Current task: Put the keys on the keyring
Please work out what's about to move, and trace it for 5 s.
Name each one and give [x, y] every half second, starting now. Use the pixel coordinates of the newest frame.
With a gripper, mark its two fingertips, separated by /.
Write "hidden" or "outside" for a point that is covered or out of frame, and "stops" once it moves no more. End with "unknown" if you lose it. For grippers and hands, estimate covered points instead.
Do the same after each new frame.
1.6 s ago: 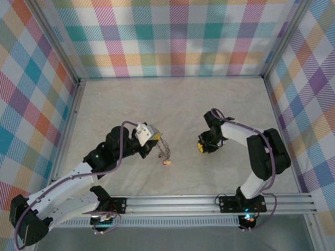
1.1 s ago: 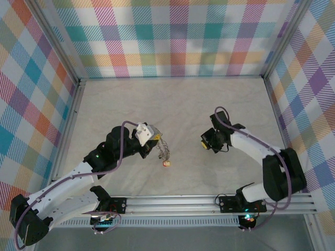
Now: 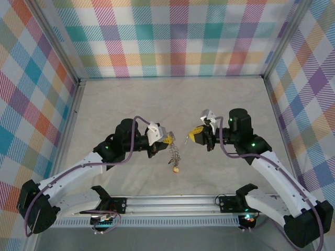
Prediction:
large metal keyring with small rings: [174, 147] [174, 146] [174, 144] [174, 142] [174, 141] stops
key with green tag: [188, 139] [181, 139] [177, 139] [177, 139] [176, 139] [176, 140] stops
key with red tag: [175, 169] [174, 167] [173, 165] [173, 163] [174, 161] [173, 158] [174, 162] stops
key with yellow tag: [176, 169] [175, 168] [174, 166] [174, 164] stops
key with black tag: [171, 162] [172, 159] [172, 156] [172, 154] [172, 152] [171, 150] [173, 153] [172, 151] stops
robot's left gripper: [171, 140]/[171, 140] [173, 139]/[173, 139] [173, 138]/[173, 138] [173, 134]/[173, 134] [172, 134]/[172, 134] [171, 133]/[171, 133] [172, 133]/[172, 133] [171, 132]/[171, 132] [171, 132]/[171, 132] stops
robot's right gripper: [189, 134]/[189, 134] [179, 139]/[179, 139] [178, 135]/[178, 135] [178, 135]/[178, 135] [178, 135]/[178, 135] [177, 136]/[177, 136] [175, 134]/[175, 134] [175, 133]/[175, 133] [175, 133]/[175, 133] [176, 132]/[176, 132] [175, 135]/[175, 135]

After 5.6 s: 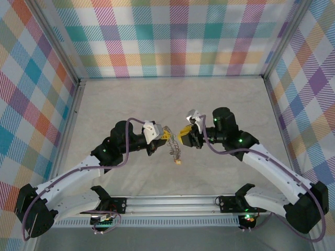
large metal keyring with small rings: [172, 142] [175, 145] [177, 146] [177, 146] [177, 146] [177, 147] [177, 149] [177, 150] stops
key with green tag: [174, 141] [176, 143] [178, 145] [178, 146] [178, 146] [178, 147] [178, 148] stops
key with red tag: [176, 161] [177, 165] [176, 168] [173, 166] [170, 166] [170, 168] [168, 168] [169, 170] [170, 171] [172, 171] [173, 171]
key with yellow tag: [178, 162] [178, 166] [177, 169] [173, 168] [171, 167] [171, 168] [167, 169] [168, 171] [169, 173] stops
key with black tag: [172, 153] [173, 156] [175, 158] [173, 158] [173, 158] [174, 160] [174, 162] [174, 163] [175, 165] stops
robot's left gripper: [169, 135]/[170, 135] [173, 141]/[173, 142] [175, 140]/[175, 140] [176, 139]/[176, 139] [177, 139]/[177, 139] [177, 140]/[177, 140] [178, 142]/[178, 142] [176, 138]/[176, 141] [176, 143]/[176, 148] stops
robot's right gripper: [178, 137]/[180, 133] [180, 140]/[181, 134] [180, 144]/[181, 138] [180, 142]/[180, 139] [179, 142]/[180, 139] [179, 143]/[179, 141] [180, 144]/[180, 144] [182, 147]/[182, 147] stops

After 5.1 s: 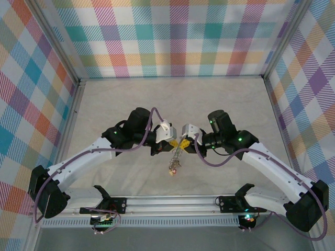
key with yellow tag: [172, 173] [178, 172] [183, 170] [181, 171] [177, 173] [177, 173] [174, 172] [171, 171] [170, 169] [170, 168] [173, 170]
robot's right gripper: [181, 147]/[181, 147] [182, 147]/[183, 141] [182, 146]/[183, 143] [184, 146]/[185, 142] [185, 146]/[186, 139] [184, 145]/[184, 143] [184, 144]/[184, 144] [183, 146]/[183, 144] [182, 145]/[182, 143] [182, 145]/[182, 144] [183, 146]/[183, 146]

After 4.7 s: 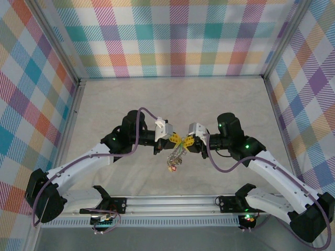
key with green tag: [182, 148] [183, 149] [183, 150] [182, 151] [182, 151] [182, 149] [181, 146] [182, 143] [184, 142] [183, 142] [181, 139]
key with red tag: [173, 168] [178, 170] [181, 172] [178, 172] [176, 172] [175, 171] [177, 170] [179, 168] [182, 162] [177, 164] [177, 166]
key with yellow tag: [171, 168] [175, 172] [177, 174] [177, 174] [175, 174] [173, 173] [175, 171] [178, 168] [184, 163] [178, 166] [177, 167]
key with black tag: [178, 161] [180, 163] [181, 165] [180, 165] [179, 164] [178, 164] [178, 163] [178, 161] [177, 154] [174, 155] [178, 157]
robot's left gripper: [181, 141]/[181, 142] [180, 139]/[180, 143] [181, 142]/[181, 146] [182, 143]/[181, 149] [181, 146]/[181, 150] [182, 146]/[182, 147] [182, 144]/[182, 145] [178, 137]/[178, 137] [177, 136]/[177, 136] stops
robot's right gripper: [182, 145]/[182, 144] [185, 148]/[185, 148] [185, 148]/[185, 148] [185, 148]/[185, 148] [184, 148]/[184, 148] [183, 148]/[183, 148] [183, 146]/[183, 146] [182, 144]/[183, 138] [188, 138]/[190, 128] [182, 139]/[183, 132] [181, 138]/[181, 135]

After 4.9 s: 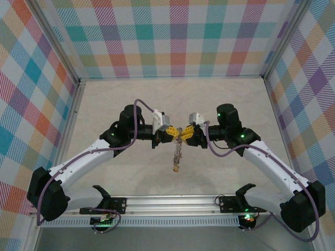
key with red tag: [176, 167] [179, 161] [175, 164] [176, 160] [177, 162] [173, 167] [175, 169] [175, 167] [174, 165] [173, 164] [167, 163]
key with yellow tag: [176, 169] [178, 163] [173, 166] [174, 163] [174, 164] [172, 168] [174, 170] [174, 168] [175, 166] [175, 165] [171, 164]
key with black tag: [177, 158] [181, 153] [176, 155] [176, 154] [177, 154] [174, 158] [175, 160] [174, 156] [171, 154] [168, 154] [165, 154]
robot's left gripper: [178, 134]/[178, 134] [179, 132]/[179, 132] [179, 131]/[179, 131] [179, 131]/[179, 131] [180, 132]/[180, 132] [179, 135]/[179, 135] [177, 138]/[178, 140] [178, 141]/[178, 141] [177, 139]/[177, 139] stops

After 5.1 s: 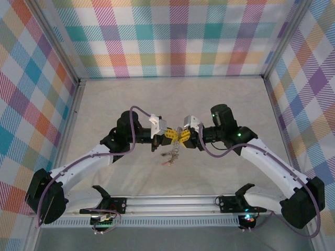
large metal keyring with small rings: [177, 143] [175, 143] [182, 145] [179, 145] [175, 150] [178, 150] stops
key with red tag: [165, 163] [166, 162] [187, 165] [181, 168] [172, 168] [178, 166] [183, 165] [185, 167] [184, 170] [183, 169] [175, 167]
key with yellow tag: [170, 163] [172, 165] [180, 168] [185, 166] [177, 167] [183, 164] [188, 163] [188, 164] [187, 164] [177, 165] [168, 162]
key with black tag: [165, 154] [165, 152] [189, 156] [177, 157] [169, 158] [172, 159] [175, 160] [176, 161] [175, 162] [175, 161] [171, 158]
robot's left gripper: [178, 137]/[178, 137] [178, 137]/[178, 137] [178, 137]/[178, 137] [179, 137]/[179, 137] [178, 136]/[178, 138] [178, 139]/[178, 143] [179, 138]/[179, 143] [179, 139]/[180, 143] [179, 140]/[179, 144] [175, 140]/[175, 147] [176, 140]/[177, 147]

